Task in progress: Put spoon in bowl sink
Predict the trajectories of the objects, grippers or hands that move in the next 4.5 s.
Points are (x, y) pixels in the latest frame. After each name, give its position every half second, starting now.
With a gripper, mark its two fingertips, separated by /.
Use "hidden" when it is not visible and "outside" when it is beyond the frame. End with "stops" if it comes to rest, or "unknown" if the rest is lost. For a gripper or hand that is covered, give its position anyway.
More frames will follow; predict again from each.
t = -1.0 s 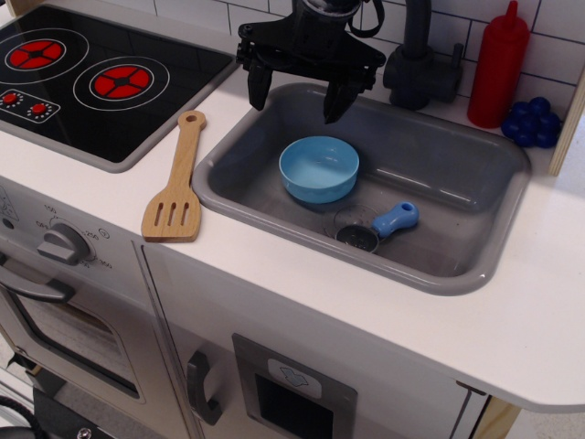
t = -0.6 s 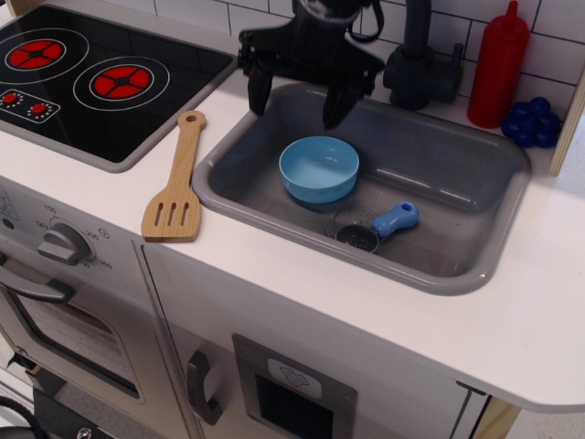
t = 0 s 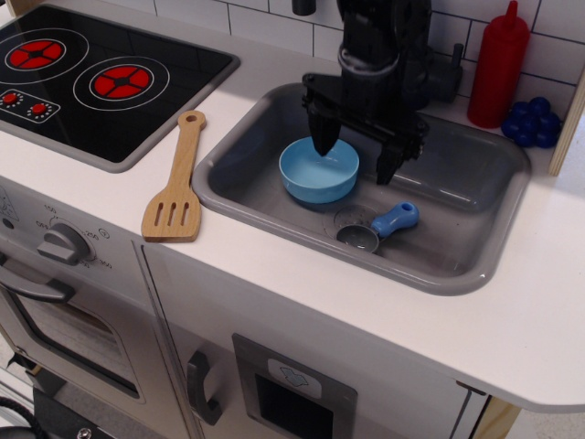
grey spoon with blue handle: (378, 227) (378, 227) (378, 227) (377, 228) (377, 232) (363, 186) (332, 133) (315, 122) (314, 138) (328, 161)
black robot gripper: (323, 155)/(382, 184) (340, 178)/(397, 208) (351, 203)/(406, 235) (360, 218)/(408, 247) (376, 229)/(399, 245) (370, 180)/(391, 201) (348, 132)/(359, 150) (333, 123)/(339, 140) (332, 139)/(338, 156) (335, 150)/(345, 167)

